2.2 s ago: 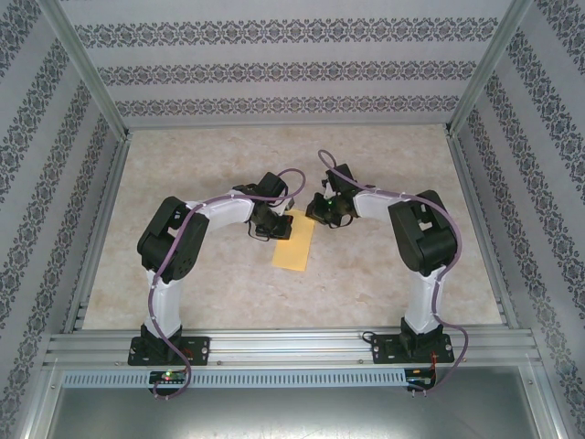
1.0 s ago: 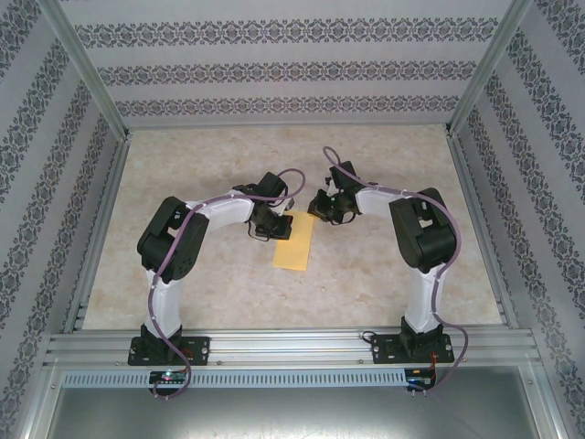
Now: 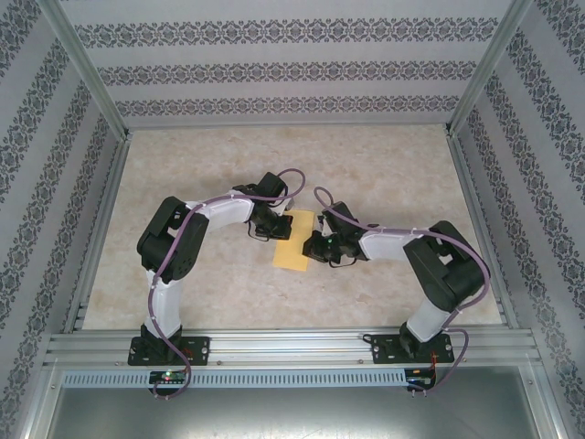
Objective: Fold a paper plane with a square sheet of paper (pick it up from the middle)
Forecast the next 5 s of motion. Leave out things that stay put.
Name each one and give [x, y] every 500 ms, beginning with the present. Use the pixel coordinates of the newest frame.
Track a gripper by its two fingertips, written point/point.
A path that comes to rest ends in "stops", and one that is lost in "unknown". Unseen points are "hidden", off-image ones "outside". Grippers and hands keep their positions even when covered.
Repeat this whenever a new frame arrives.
robot's left gripper: [286, 238]/[286, 238] [286, 238]/[286, 238] [286, 238]/[286, 238] [285, 238]/[286, 238] [285, 238]/[285, 238] [284, 238]/[284, 239] [281, 238]/[282, 238] [275, 229]/[278, 230] [261, 224]/[265, 224] [258, 223]/[264, 222] [255, 222]/[262, 221]
robot's right gripper: [304, 253]/[305, 254] [302, 268]/[303, 269] [309, 215]/[310, 216] [307, 220]/[308, 221] [306, 215]/[307, 216] [308, 207]/[310, 209] [310, 222]/[317, 225] [310, 224]/[321, 228] [306, 228]/[318, 232] [303, 233]/[316, 236] [300, 235]/[311, 238]

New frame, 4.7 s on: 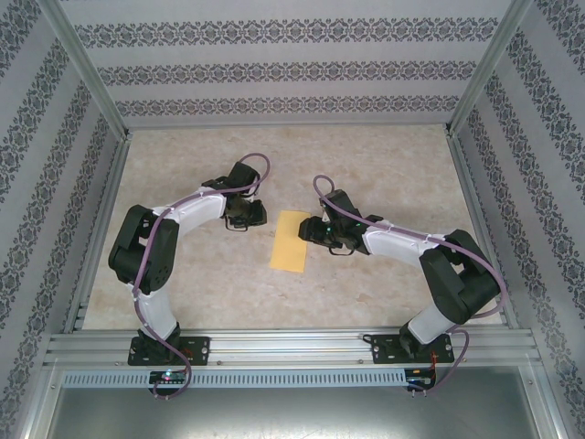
robot's right gripper: [302, 233]/[314, 236] [298, 236]/[310, 240] [298, 241]/[309, 244] [299, 242]/[310, 245] [302, 244]/[313, 246] [293, 235]/[303, 237] [295, 242]/[304, 244] [298, 243]/[308, 244] [300, 239]/[309, 240] stops

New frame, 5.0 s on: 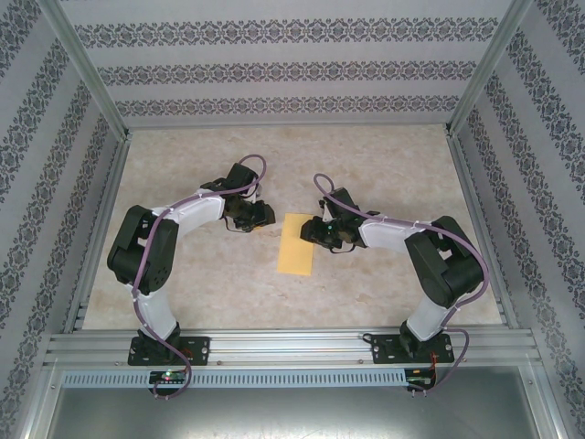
robot's left gripper: [263, 226]/[272, 223] [267, 227]/[276, 224] [267, 230]/[276, 226] [267, 232]/[276, 228] [272, 235]/[281, 231] [278, 237]/[286, 234] [281, 238]/[287, 235] [282, 238]/[288, 235] [285, 237]/[290, 234] [289, 233]/[292, 231] [291, 230]/[292, 230]

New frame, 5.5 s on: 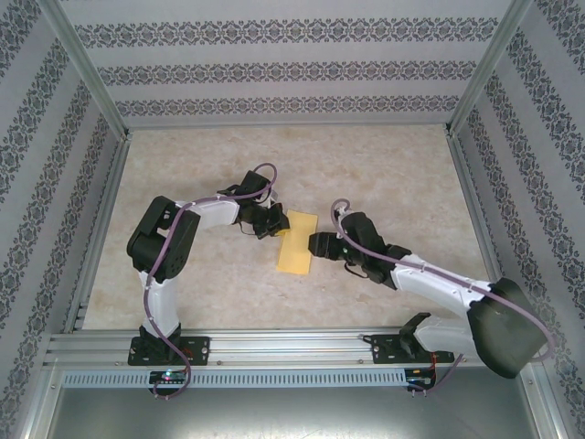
robot's left gripper: [289, 230]/[289, 230] [289, 229]/[289, 229] [290, 229]/[291, 229] [290, 229]/[291, 228] [274, 222]/[282, 219] [273, 242]/[276, 241] [286, 258]/[289, 257] stops
robot's right gripper: [311, 241]/[327, 241] [282, 268]/[299, 254] [274, 264]/[287, 252] [287, 255]/[287, 255] [290, 255]/[290, 255] [300, 250]/[300, 250] [302, 248]/[302, 248] [308, 248]/[308, 248] stops

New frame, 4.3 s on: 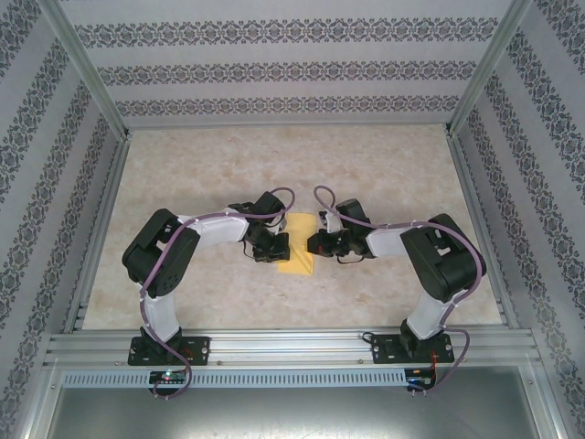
robot's left gripper: [286, 261]/[287, 261] [286, 261]/[287, 260] [286, 261]/[287, 260] [286, 261]/[287, 260] [285, 261]/[288, 260] [291, 242]/[292, 242] [300, 245]/[301, 244] stops
robot's right gripper: [306, 248]/[306, 248] [306, 248]/[306, 248] [308, 249]/[308, 249] [307, 246]/[308, 246] [307, 248]/[308, 248] [307, 248]/[308, 248] [307, 248]/[307, 248] [307, 248]/[308, 248] [310, 238]/[318, 239] [301, 260]/[302, 261] [302, 263]/[304, 263]

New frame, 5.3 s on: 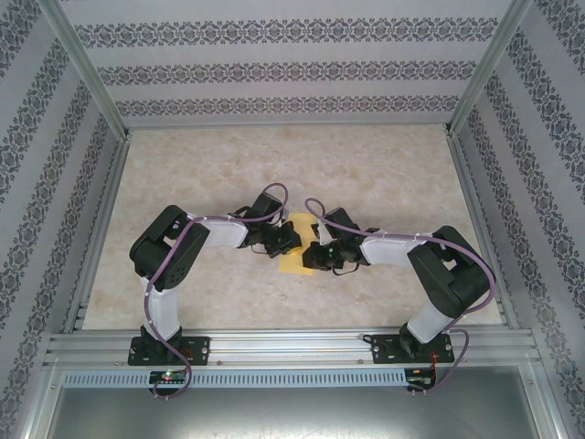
robot's left gripper: [300, 248]/[301, 247] [300, 248]/[301, 247] [300, 248]/[301, 248] [300, 248]/[301, 248] [300, 248]/[301, 248] [300, 250]/[301, 250] [295, 250]/[296, 249] [287, 242]/[288, 242] [279, 229]/[281, 228] [280, 220]/[282, 219] [286, 237]/[289, 236]
robot's right gripper: [304, 264]/[306, 264] [307, 267]/[310, 268] [311, 273]/[314, 274] [309, 264]/[311, 264] [303, 266]/[304, 266] stops

